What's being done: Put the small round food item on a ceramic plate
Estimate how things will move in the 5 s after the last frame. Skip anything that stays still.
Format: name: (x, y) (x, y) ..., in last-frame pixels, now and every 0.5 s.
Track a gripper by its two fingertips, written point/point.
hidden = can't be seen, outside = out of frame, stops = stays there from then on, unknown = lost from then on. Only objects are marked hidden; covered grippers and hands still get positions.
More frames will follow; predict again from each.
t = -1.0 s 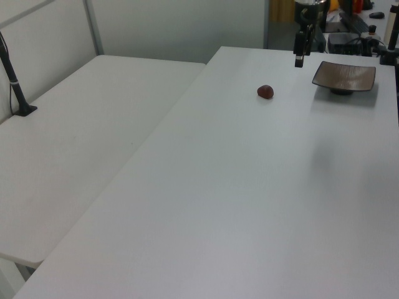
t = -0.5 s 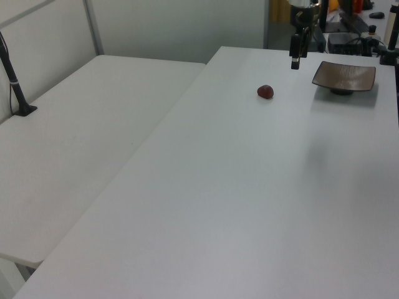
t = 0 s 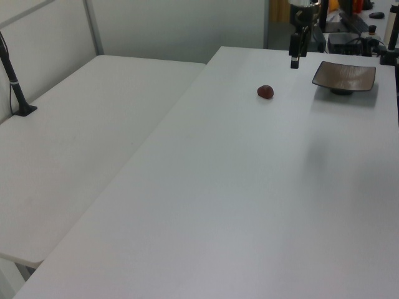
small round reddish-brown food item: (266, 92) (266, 92) (266, 92) (266, 92) (266, 92) (266, 92) (266, 92) (266, 92) (265, 91) (274, 81) (299, 61)
gripper: (303, 57)/(295, 68) (303, 56)/(296, 67) (298, 52)/(290, 64) (280, 56)/(270, 67) (281, 58)/(266, 69) (281, 61)/(264, 69) (274, 80)/(256, 87) (273, 86)/(256, 93) (267, 93)/(260, 96) (272, 83)/(268, 85) (300, 62)/(296, 65)

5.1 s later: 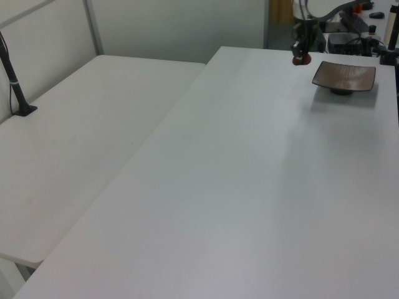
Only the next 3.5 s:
small round reddish-brown food item: (302, 59) (338, 65) (338, 81) (342, 82) stops
gripper: (304, 60)/(301, 64) (340, 65)/(337, 69) (342, 74)/(336, 81) (343, 63)/(334, 76) (333, 38)/(322, 46) (308, 47)/(299, 58) (305, 60)/(297, 72) unknown

